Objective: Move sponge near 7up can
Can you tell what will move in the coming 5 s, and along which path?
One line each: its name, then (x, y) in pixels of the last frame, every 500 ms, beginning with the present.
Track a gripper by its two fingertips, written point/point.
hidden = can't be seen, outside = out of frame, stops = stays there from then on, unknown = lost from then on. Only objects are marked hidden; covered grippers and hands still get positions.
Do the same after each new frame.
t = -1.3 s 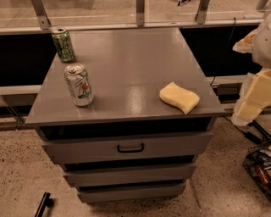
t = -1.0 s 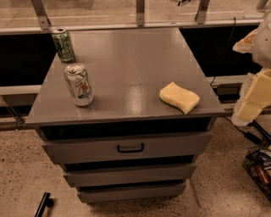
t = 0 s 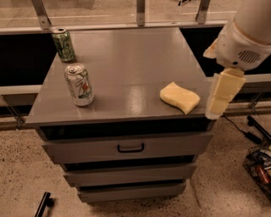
yellow sponge: (180, 98) (180, 98) (180, 98) (180, 98) (177, 99) (176, 99) (171, 96) (165, 89) (149, 89) (137, 91) (125, 92)
robot gripper: (211, 117)/(204, 55) (201, 119)/(196, 64) (194, 119)/(192, 70) (188, 120)/(188, 80) (182, 116)/(182, 93) (181, 113)/(181, 96) (178, 108)/(176, 93) (173, 102)/(170, 86) (158, 100)/(153, 85) (146, 101)/(142, 86) (135, 102)/(130, 87)

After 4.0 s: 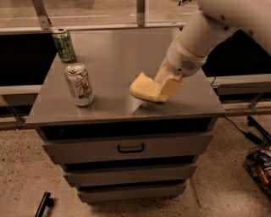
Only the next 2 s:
yellow sponge: (149, 89) (137, 91) (125, 92) (117, 93) (113, 94)
robot gripper: (158, 100)/(153, 85) (146, 101)/(142, 86) (135, 102)/(130, 87) (127, 102)/(121, 88) (124, 103)/(118, 88)

